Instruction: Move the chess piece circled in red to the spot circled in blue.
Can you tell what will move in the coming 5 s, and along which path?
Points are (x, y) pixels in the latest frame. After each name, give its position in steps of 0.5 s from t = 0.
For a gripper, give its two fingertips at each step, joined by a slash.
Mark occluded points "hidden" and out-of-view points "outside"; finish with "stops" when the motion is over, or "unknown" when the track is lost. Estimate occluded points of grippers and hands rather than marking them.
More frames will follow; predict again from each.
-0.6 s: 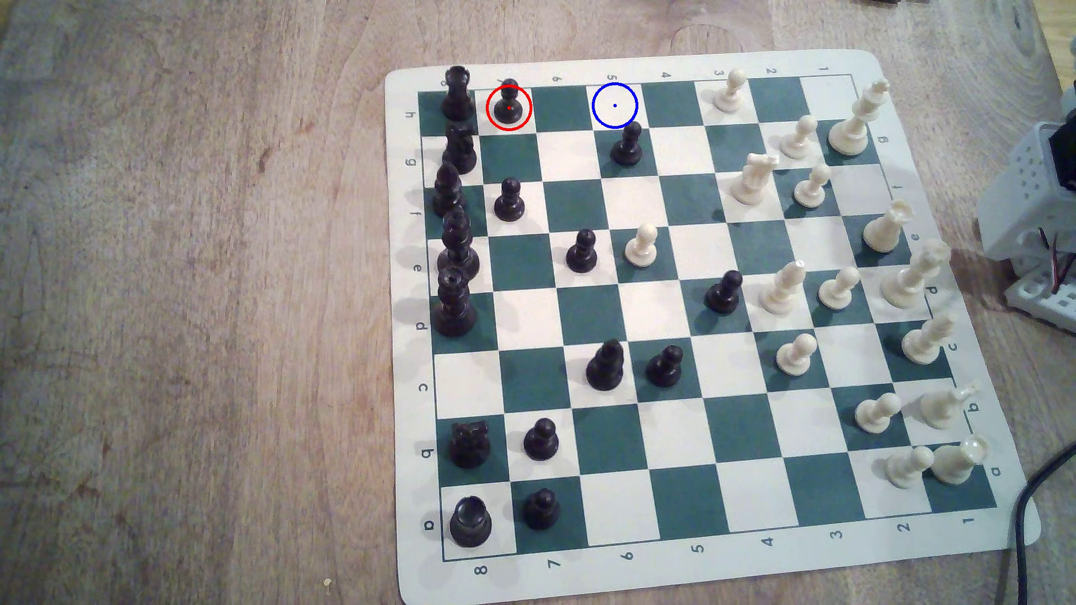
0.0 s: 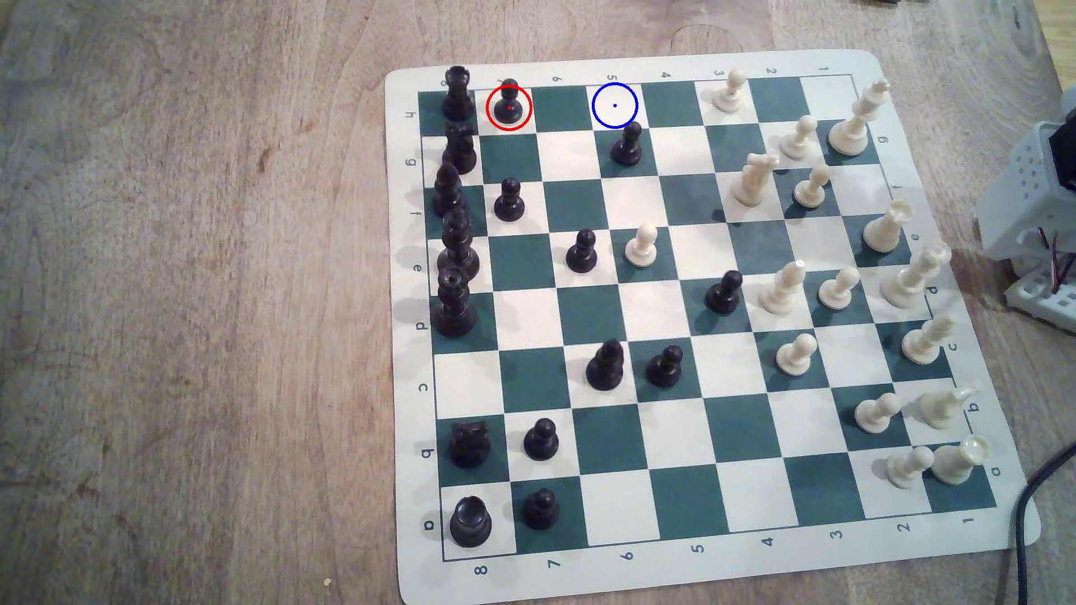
gripper: outside outside outside (691, 55)/(693, 38) (583, 49)/(592, 29) (528, 52)/(540, 34) (506, 59)/(519, 41) (499, 82)/(512, 64) (501, 96)/(513, 78) (499, 100)/(509, 85) (500, 99)/(504, 93)

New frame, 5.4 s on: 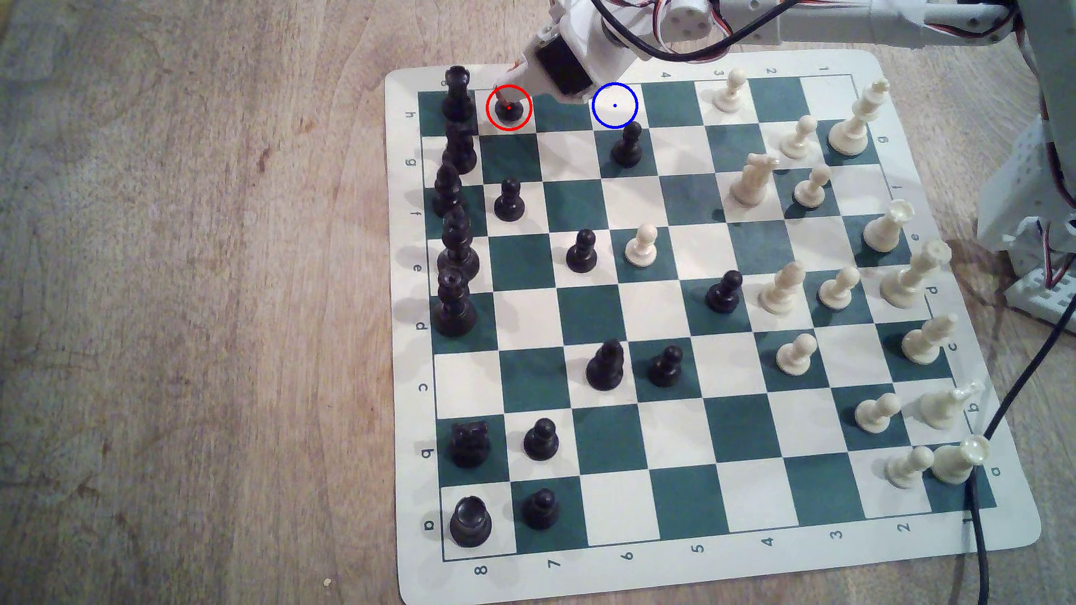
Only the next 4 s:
black chess pawn: (509, 101) (506, 32) (580, 25) (622, 52) (635, 76) (625, 97) (617, 101) stops
gripper: (500, 99)/(504, 93) (501, 30)/(506, 24) (574, 19)/(578, 12) (616, 46)/(619, 40) (621, 61)/(624, 55) (615, 98)/(619, 92) (602, 100)/(606, 94) (603, 100)/(606, 93) (615, 107)/(622, 92)

